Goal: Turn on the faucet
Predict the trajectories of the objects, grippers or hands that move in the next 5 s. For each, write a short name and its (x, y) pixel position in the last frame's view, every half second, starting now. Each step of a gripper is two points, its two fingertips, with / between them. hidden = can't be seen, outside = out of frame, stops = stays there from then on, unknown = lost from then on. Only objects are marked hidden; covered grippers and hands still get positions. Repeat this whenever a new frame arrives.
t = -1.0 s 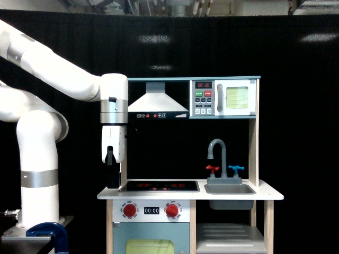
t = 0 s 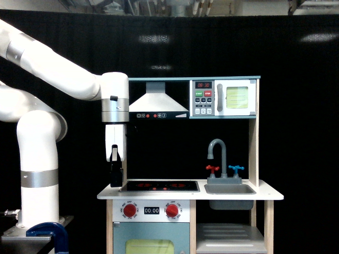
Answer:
gripper: (118, 180)/(116, 186) (123, 180)/(132, 186) (133, 170)/(153, 175) (140, 163)/(166, 167) (147, 164)/(175, 167) (151, 168)/(179, 168) (151, 166)/(178, 165) (152, 159)/(177, 158) (154, 149)/(179, 149) (161, 147)/(184, 146) (171, 150)/(193, 149)

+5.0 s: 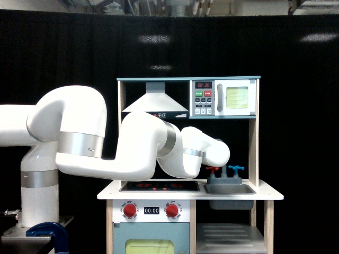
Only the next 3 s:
gripper: (171, 150)/(193, 149) (180, 152)/(201, 152) (185, 153)/(206, 153) (193, 156)/(214, 156) (203, 158)/(225, 157) (202, 157)/(224, 157) (190, 155)/(213, 154)

